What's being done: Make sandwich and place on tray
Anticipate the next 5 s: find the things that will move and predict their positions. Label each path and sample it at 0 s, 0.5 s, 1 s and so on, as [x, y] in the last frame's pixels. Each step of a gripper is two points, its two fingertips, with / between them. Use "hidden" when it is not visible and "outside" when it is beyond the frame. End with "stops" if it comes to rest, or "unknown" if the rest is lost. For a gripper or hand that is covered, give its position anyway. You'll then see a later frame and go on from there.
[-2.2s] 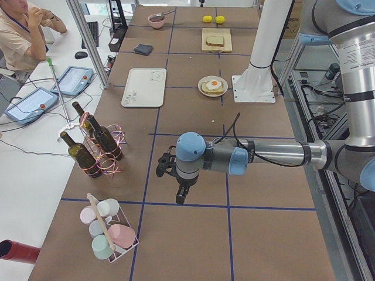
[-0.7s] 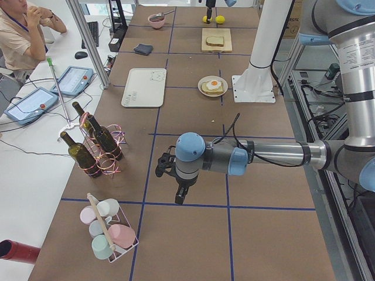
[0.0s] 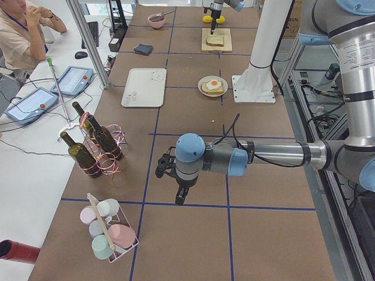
bread slice: [215, 42] [215, 42] [215, 41] [216, 41] [217, 41] [215, 50] [212, 65] [210, 79] [210, 83] stops
robot's left gripper: [181, 201]/[189, 181] [181, 201]/[189, 181] [181, 200]/[189, 181] [181, 200]/[189, 181] [181, 201]/[189, 181] [182, 202]/[189, 182] [182, 202]/[189, 182] [182, 202]/[189, 182] [182, 202]/[189, 182] [182, 203]/[189, 183] [170, 193]/[180, 175]
robot's right gripper: [212, 36]/[212, 33] [214, 38]/[214, 36] [215, 39]/[215, 37] [215, 39]/[215, 39] [216, 38]/[216, 38] [215, 40]/[215, 41] [209, 60]/[209, 60] [209, 76]/[209, 76] [209, 80]/[209, 80] [209, 78]/[209, 78] [196, 59]/[197, 56]

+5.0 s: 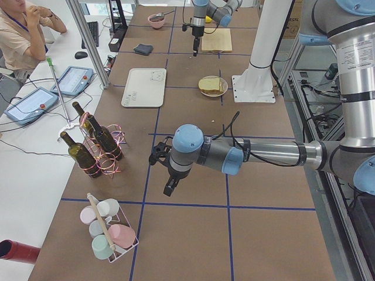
bread slice: [210, 84] [210, 84] [210, 84] hidden hidden hidden hidden [207, 81] [194, 75] [165, 68] [156, 73]
white plate with egg toast: [213, 86] [213, 86] [213, 86] [213, 86] [213, 86] [214, 86] [215, 86] [210, 83] [197, 77] [168, 70] [159, 75]
robot's left gripper: [169, 191]/[179, 173] [142, 158]/[158, 146] [151, 119]/[165, 108] [184, 96]/[192, 83] [208, 100]/[210, 89] [215, 101]/[215, 94] [215, 99]/[216, 94] [215, 95]/[215, 95] [198, 87]/[198, 87] [166, 80]/[166, 80] [150, 84]/[150, 84]
robot's right gripper: [195, 57]/[196, 54] [184, 34]/[184, 29] [193, 12]/[191, 7] [201, 6]/[199, 0] [202, 5]/outside stops

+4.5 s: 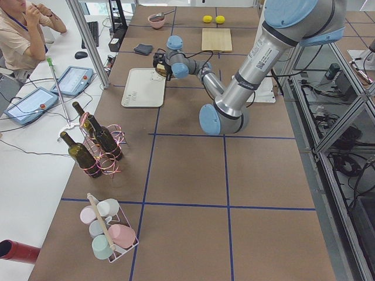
bread slice: [165, 67] [157, 72] [148, 77] stops
white plate with egg toast: [168, 70] [160, 75] [151, 80] [148, 81] stops
robot's left gripper: [168, 80]/[168, 80] [150, 84]/[150, 83] [146, 87]/[146, 87] [139, 94]/[143, 87] [145, 101]/[153, 91] [153, 121]/[164, 110] [168, 162]/[178, 146] [186, 197]/[194, 178] [196, 212]/[201, 191] stops

